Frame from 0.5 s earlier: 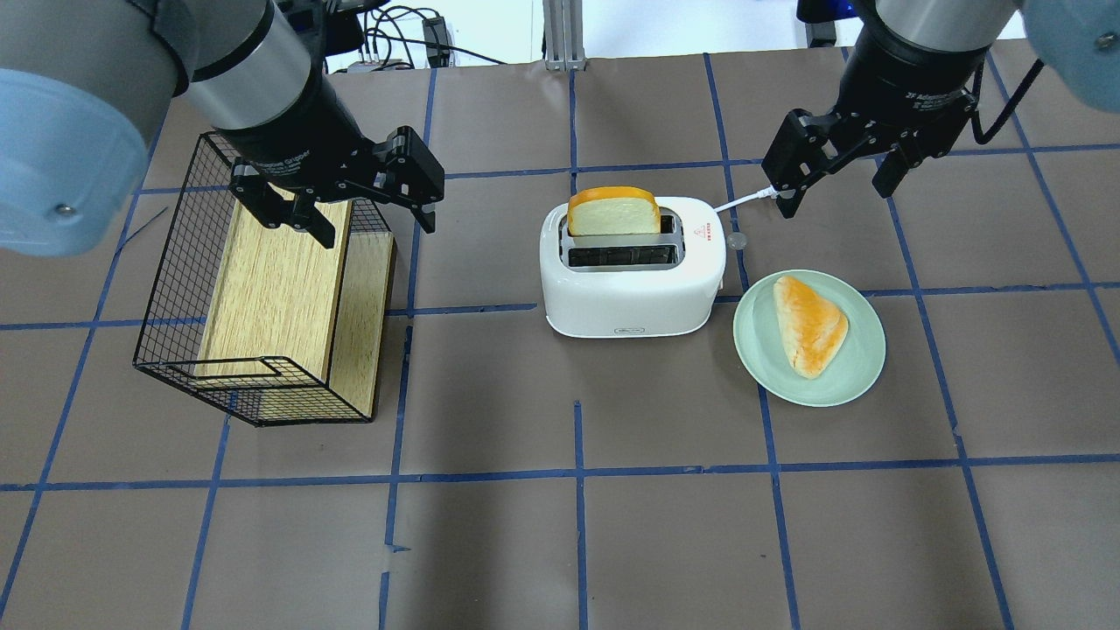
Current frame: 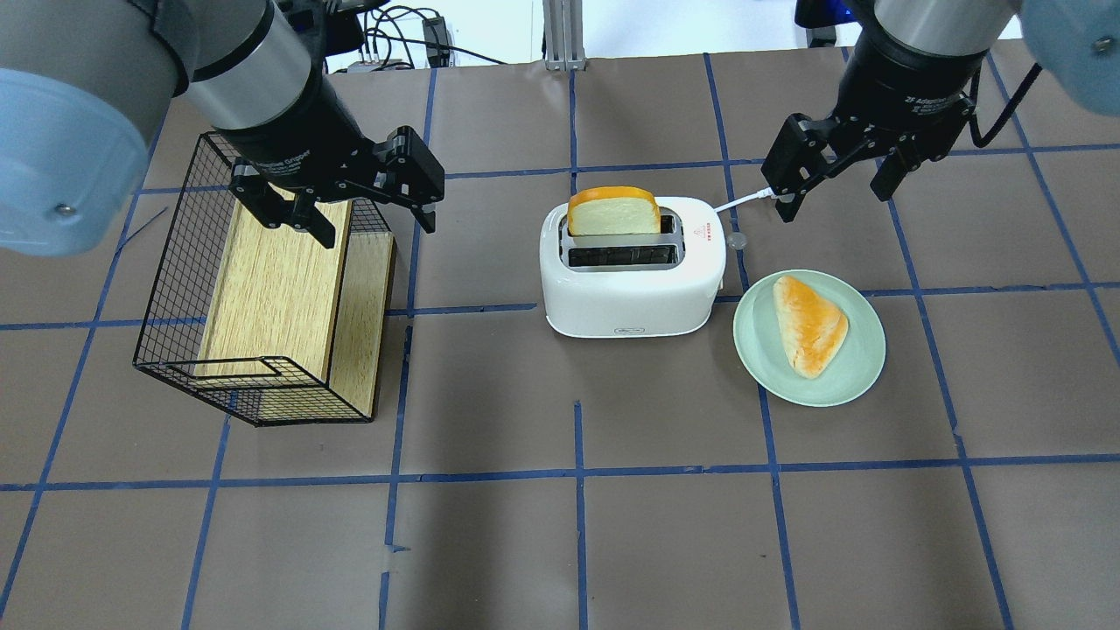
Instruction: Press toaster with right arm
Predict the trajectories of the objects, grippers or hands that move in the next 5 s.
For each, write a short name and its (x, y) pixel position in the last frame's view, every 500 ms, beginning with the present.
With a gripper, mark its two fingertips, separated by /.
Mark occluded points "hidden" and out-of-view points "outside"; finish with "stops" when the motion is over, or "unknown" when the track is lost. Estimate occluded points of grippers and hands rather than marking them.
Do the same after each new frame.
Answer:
robot's right gripper: (785, 216)/(873, 196) (771, 257)/(831, 218) (764, 269)/(784, 222) (769, 234)/(769, 233) (761, 228)/(761, 227) (754, 238)/(754, 238) (748, 251)/(748, 251) (745, 258)/(745, 258) (745, 260)/(745, 260) (744, 258)/(744, 258) (766, 218)/(766, 217)

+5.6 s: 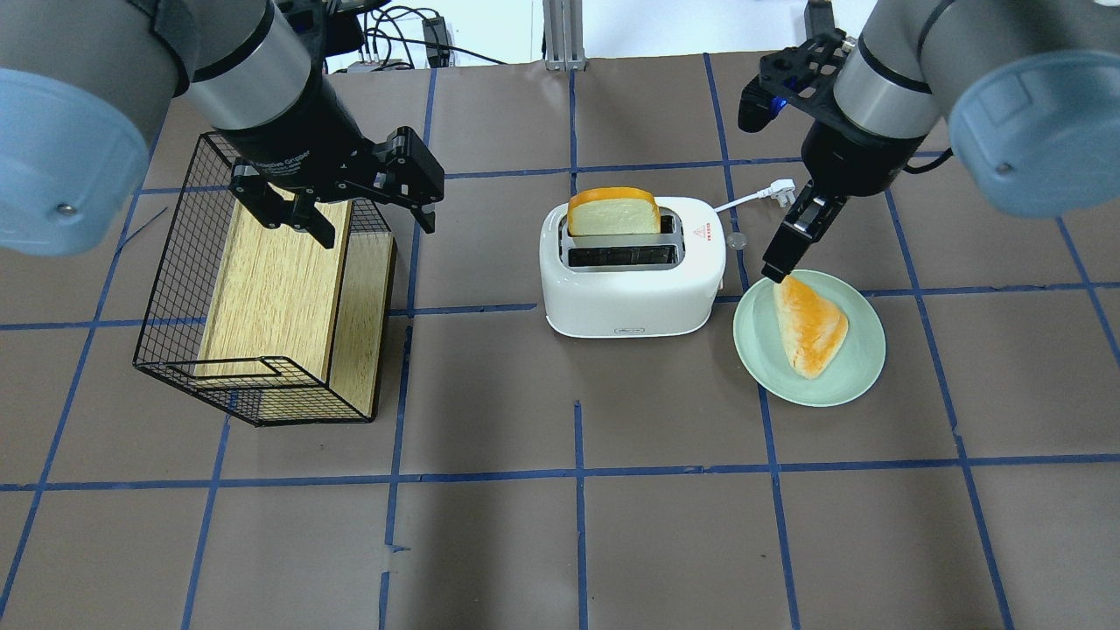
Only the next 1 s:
robot's right gripper: (772, 274)/(802, 235) (776, 286)/(843, 251) (787, 232)/(868, 203)

